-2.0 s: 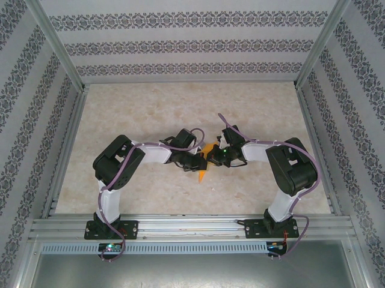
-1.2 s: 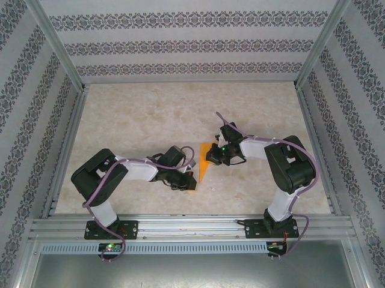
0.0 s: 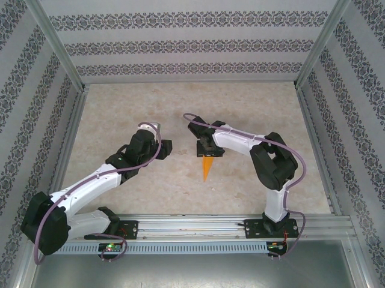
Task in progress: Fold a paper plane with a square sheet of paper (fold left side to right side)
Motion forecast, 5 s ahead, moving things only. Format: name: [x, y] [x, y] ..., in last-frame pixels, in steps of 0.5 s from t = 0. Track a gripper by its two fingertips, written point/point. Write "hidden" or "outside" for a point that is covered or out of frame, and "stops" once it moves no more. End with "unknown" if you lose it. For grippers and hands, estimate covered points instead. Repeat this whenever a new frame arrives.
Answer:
orange paper plane: [208, 157] [207, 154] [198, 147] [185, 148] [187, 152] stops
robot's left gripper: [157, 141]/[169, 142] [149, 141]/[163, 142] [134, 134]/[155, 134] [126, 133]/[147, 130] [132, 138]/[151, 135] [143, 144]/[159, 141] [149, 145]/[164, 142] [146, 141]/[161, 138] [135, 140]/[152, 137] [132, 143]/[149, 140] [132, 144]/[150, 142]
robot's right gripper: [203, 154]/[215, 154] [213, 149]/[214, 149] [205, 137]/[205, 137] [192, 144]/[192, 144] [193, 149]/[193, 149] [195, 150]/[195, 150] [195, 149]/[198, 150] [200, 145]/[209, 148] [198, 155]/[211, 155] [187, 157]/[198, 157] [186, 159]/[195, 158]

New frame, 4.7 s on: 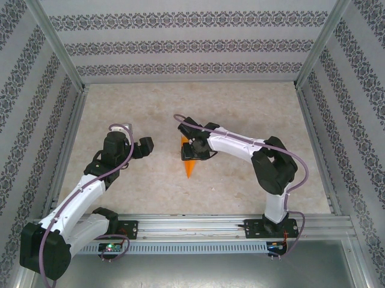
orange paper plane: [189, 153] [189, 153] [189, 153] [189, 153] [191, 151] [196, 132] [200, 119] [202, 122] stops
robot's right gripper: [186, 158]/[196, 158] [187, 160]/[194, 159] [187, 162]/[192, 161] [188, 162]/[191, 162] [190, 161]/[190, 161] [197, 132]/[197, 132] [201, 127]/[201, 127] [203, 132]/[203, 132] [202, 133]/[203, 133] [200, 133]/[205, 133] [199, 133]/[206, 133]

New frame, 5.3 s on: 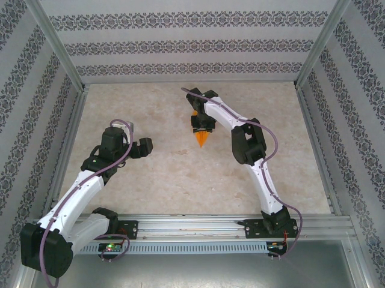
robot's left gripper: [131, 143]/[149, 142] [131, 143]/[149, 142] [127, 142]/[147, 140] [122, 141]/[143, 138] [121, 142]/[142, 138] [123, 145]/[143, 139] [123, 146]/[143, 140] [122, 145]/[142, 140] [110, 138]/[132, 134] [105, 144]/[127, 142] [111, 141]/[132, 140]
robot's right gripper: [199, 132]/[206, 132] [199, 131]/[206, 131] [203, 126]/[216, 125] [229, 138]/[252, 136] [254, 140]/[277, 143] [260, 145]/[281, 150] [252, 138]/[272, 140] [249, 131]/[269, 132] stops

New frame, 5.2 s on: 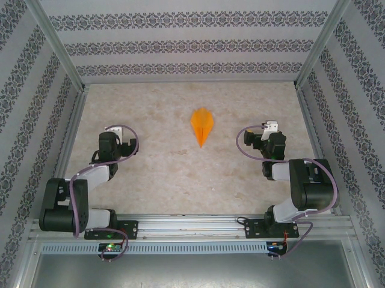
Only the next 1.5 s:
robot's left gripper: [113, 140]/[134, 140] [119, 135]/[138, 137] [117, 132]/[136, 133] [116, 132]/[136, 133]

